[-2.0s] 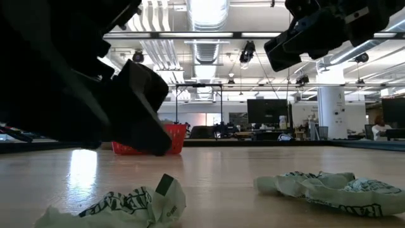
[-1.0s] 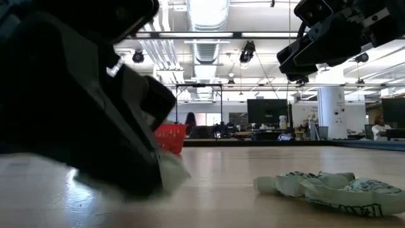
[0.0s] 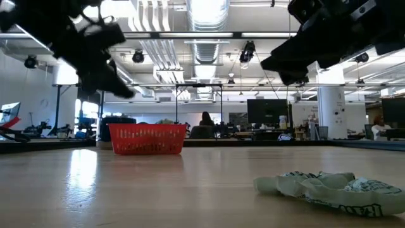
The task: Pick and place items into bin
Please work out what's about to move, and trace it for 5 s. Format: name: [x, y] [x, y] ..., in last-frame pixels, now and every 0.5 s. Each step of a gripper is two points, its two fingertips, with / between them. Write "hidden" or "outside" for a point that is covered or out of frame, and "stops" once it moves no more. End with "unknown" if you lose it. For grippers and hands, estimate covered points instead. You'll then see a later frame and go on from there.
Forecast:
crumpled printed paper wrapper: [302, 184] [302, 184] [302, 184] [299, 181] [290, 172] [229, 110] [185, 90] [175, 91] hidden hidden hidden
crumpled printed paper wrapper: [356, 198] [356, 198] [356, 198] [354, 198] [347, 198] stops
robot's left gripper: [130, 90]/[130, 90] [139, 103]/[140, 106] [138, 94]/[136, 93] [131, 61]/[126, 55] [126, 47]/[119, 38] [125, 33]/[116, 22] [127, 32]/[118, 26] [128, 35]/[121, 31] [127, 37]/[120, 33] [122, 53]/[111, 49] [130, 65]/[119, 64]
robot's right gripper: [273, 58]/[264, 66] [249, 60]/[239, 70] [307, 72]/[277, 86] [303, 139]/[284, 141] [296, 197]/[283, 192] [223, 99]/[223, 99] [187, 94]/[187, 94] [166, 109]/[166, 109] [163, 111]/[164, 112] [189, 85]/[184, 90] [254, 49]/[240, 61]

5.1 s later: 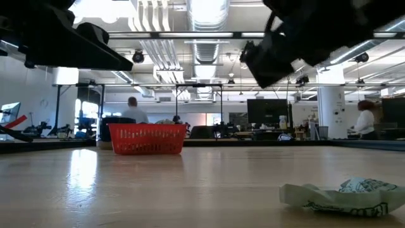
crumpled printed paper wrapper: [346, 198] [346, 198] [340, 194] [317, 180] [229, 128] [175, 87] hidden hidden hidden hidden hidden
robot's left gripper: [130, 68]/[119, 67] [130, 64]/[120, 62] [132, 59]/[122, 56] [132, 59]/[122, 56] [133, 62]/[126, 61] [125, 45]/[120, 43] [118, 39]/[117, 36] [116, 30]/[114, 23] [123, 19]/[117, 11] [140, 33]/[138, 29] [118, 50]/[114, 46]
robot's right gripper: [269, 51]/[251, 65] [328, 75]/[285, 92] [369, 201]/[313, 197] [330, 207]/[317, 203] [212, 106]/[212, 106] [176, 96]/[176, 96] [147, 93]/[148, 93] [140, 105]/[141, 106] [148, 76]/[147, 80] [178, 32]/[174, 38] [242, 17]/[237, 23]

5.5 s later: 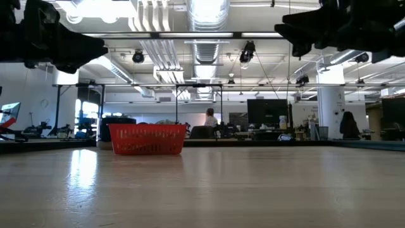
robot's left gripper: [108, 57]/[105, 52] [104, 60]/[100, 55] [103, 62]/[98, 58] [100, 60]/[93, 58] [99, 61]/[91, 59] [99, 57]/[89, 55] [103, 67]/[94, 65] [104, 82]/[95, 81] [104, 90]/[96, 90] [104, 96]/[95, 96] [104, 98]/[95, 98]
robot's right gripper: [279, 22]/[272, 29] [306, 26]/[298, 33] [315, 30]/[307, 37] [332, 30]/[322, 36] [339, 34]/[326, 39] [346, 32]/[332, 38] [339, 40]/[327, 45] [338, 41]/[327, 47] [337, 46]/[326, 52] stops

